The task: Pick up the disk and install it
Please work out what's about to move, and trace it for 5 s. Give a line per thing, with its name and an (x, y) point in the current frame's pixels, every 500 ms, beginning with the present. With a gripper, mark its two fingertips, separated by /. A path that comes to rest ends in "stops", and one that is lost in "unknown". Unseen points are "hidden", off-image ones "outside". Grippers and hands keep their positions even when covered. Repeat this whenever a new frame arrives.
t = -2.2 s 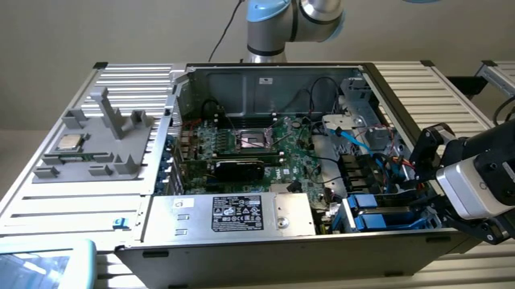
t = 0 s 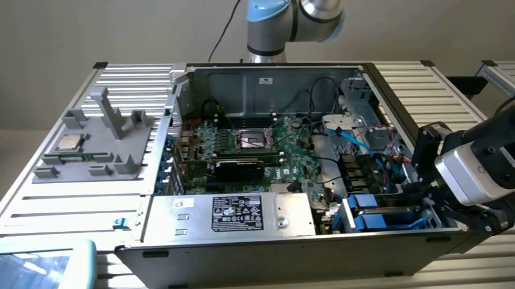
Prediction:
black drive cable connector: (407, 192) (408, 189) (408, 187) (408, 186) (409, 187) (411, 191) (413, 196) (416, 200) (417, 203) (415, 199) (412, 196)
gripper: (411, 189)/(414, 194) (412, 182)/(415, 186) (413, 179)/(415, 183) (414, 182)/(417, 186) (414, 186)/(417, 190) (415, 191)/(419, 195) (418, 197)/(422, 201) (422, 204)/(426, 208) (424, 208)/(429, 212) (419, 202)/(423, 206) (415, 196)/(419, 200)

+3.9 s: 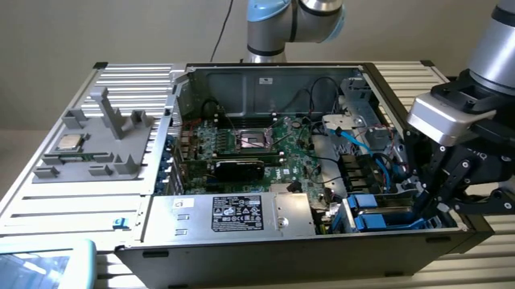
black drive cable connector: (418, 203) (415, 200) (413, 197) (411, 195) (410, 193) (409, 192) (407, 191) (406, 189) (404, 188) stops
gripper: (425, 208)/(429, 212) (420, 203)/(425, 207) (415, 197)/(420, 200) (413, 194)/(417, 198) (412, 192)/(416, 196) (411, 191)/(415, 195) (410, 189)/(414, 192) (407, 185)/(411, 188) stops

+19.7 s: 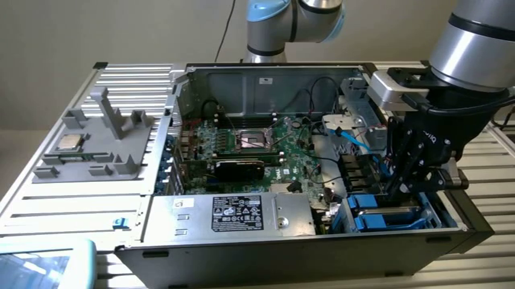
gripper: (393, 191)/(396, 195) (394, 191)/(396, 195) (394, 192)/(397, 195) (394, 192)/(396, 196) (394, 192)/(396, 196) (394, 192)/(396, 196) (393, 186)/(400, 198) (400, 178)/(408, 190) (409, 170)/(418, 182) (414, 163)/(423, 175) (410, 159)/(419, 170)

